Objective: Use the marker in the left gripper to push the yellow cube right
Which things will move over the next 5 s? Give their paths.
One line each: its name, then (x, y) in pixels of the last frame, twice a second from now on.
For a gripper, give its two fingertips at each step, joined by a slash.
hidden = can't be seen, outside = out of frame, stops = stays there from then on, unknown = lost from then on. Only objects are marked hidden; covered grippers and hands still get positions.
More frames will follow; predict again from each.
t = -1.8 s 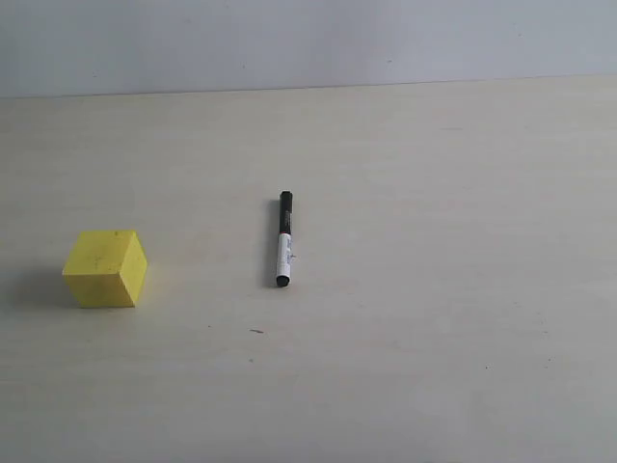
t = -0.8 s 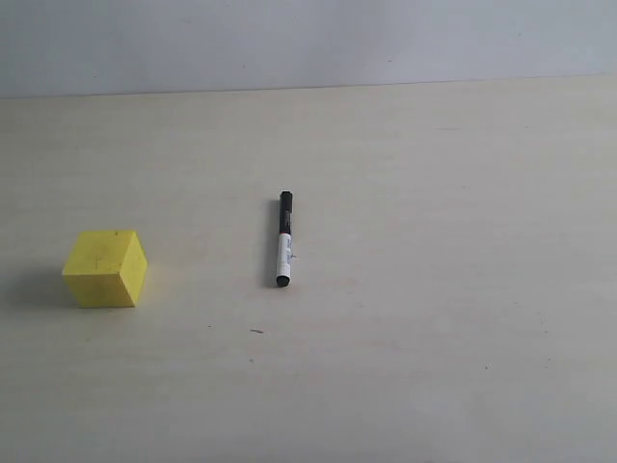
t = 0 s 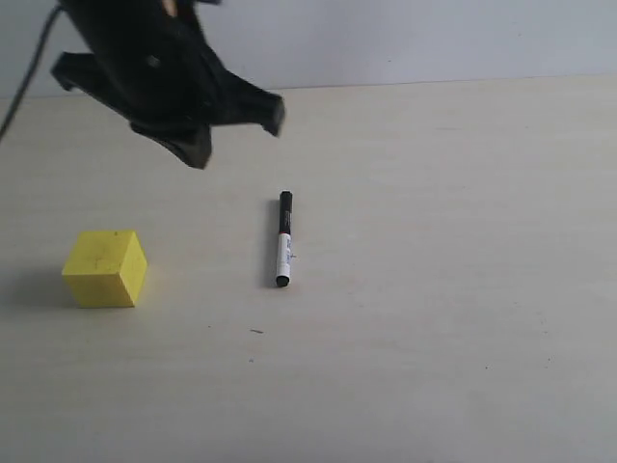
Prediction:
black and white marker: (284, 238) (284, 238) (284, 238) (284, 238) (284, 238) (286, 238) (273, 221) (182, 132) hidden (10, 258) (7, 266)
robot's left gripper: (201, 164)/(202, 164) (268, 223)/(288, 228) (264, 247)/(305, 255) (271, 250)/(311, 259) (274, 253)/(312, 262) (274, 256)/(313, 263) (284, 256)/(300, 259) (186, 131)/(208, 137) outside outside outside

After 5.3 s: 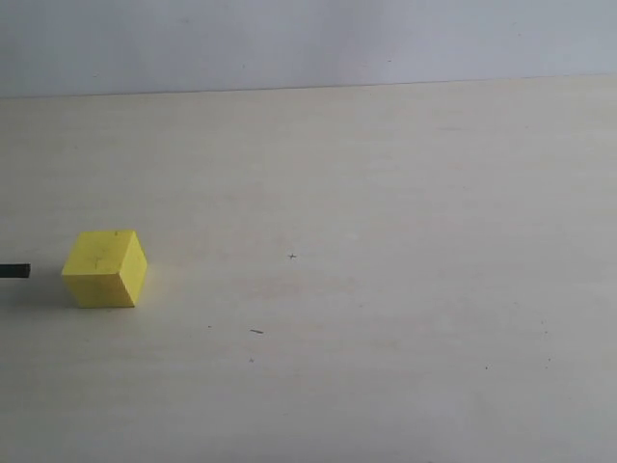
black and white marker: (5, 271) (10, 275) (23, 271) (49, 268) (74, 260) (108, 256) (147, 260) (162, 263) (165, 263) (188, 259) (190, 261)
yellow cube: (105, 268) (105, 268) (148, 268) (174, 268) (195, 267) (215, 264) (243, 259) (255, 258) (281, 258) (295, 256) (299, 255)
robot's left gripper: outside outside (5, 268)/outside (75, 244)/(72, 260) (57, 254)/(54, 271) (97, 285)/(89, 302) (120, 262)/(117, 279) (135, 261)/(132, 278) (145, 268)/(142, 285) (184, 251)/(180, 269) (193, 235)/(190, 253)

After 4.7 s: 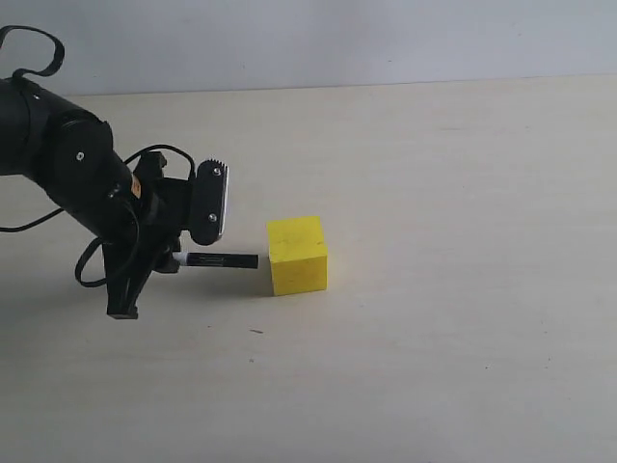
black and white marker: (191, 258) (190, 262) (177, 263) (222, 262) (267, 261) (312, 260) (308, 268) (335, 262) (349, 245) (350, 246) (366, 257)
yellow cube: (297, 256) (300, 254) (302, 254) (339, 255) (376, 256) (413, 258) (420, 255) (433, 253) (444, 252) (458, 249) (476, 249)
robot's left gripper: (177, 257)/(173, 275) (187, 244)/(184, 261) (160, 261)/(157, 279) (209, 261)/(207, 278) (233, 253)/(231, 270) (294, 257)/(292, 275) (302, 251)/(301, 268) (298, 265)/(297, 282) (307, 269)/(306, 287) (342, 254)/(343, 271) (370, 252)/(371, 270)

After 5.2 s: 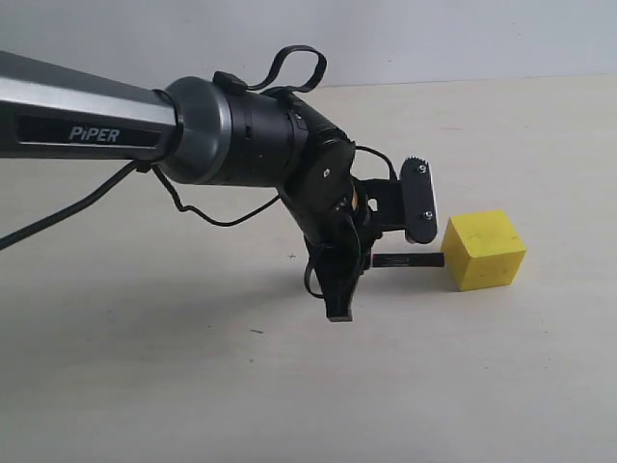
black and white marker: (378, 260) (389, 247) (341, 238) (284, 225) (282, 239) (286, 243) (290, 247) stops
robot's left gripper: (358, 260)/(359, 277) (370, 247)/(371, 264) (333, 211)/(347, 222) (270, 227)/(288, 227) (281, 262)/(298, 260) (273, 266)/(308, 262) (292, 199)/(304, 202) (287, 234)/(288, 234) (243, 233)/(243, 234) (160, 135)/(161, 135) outside

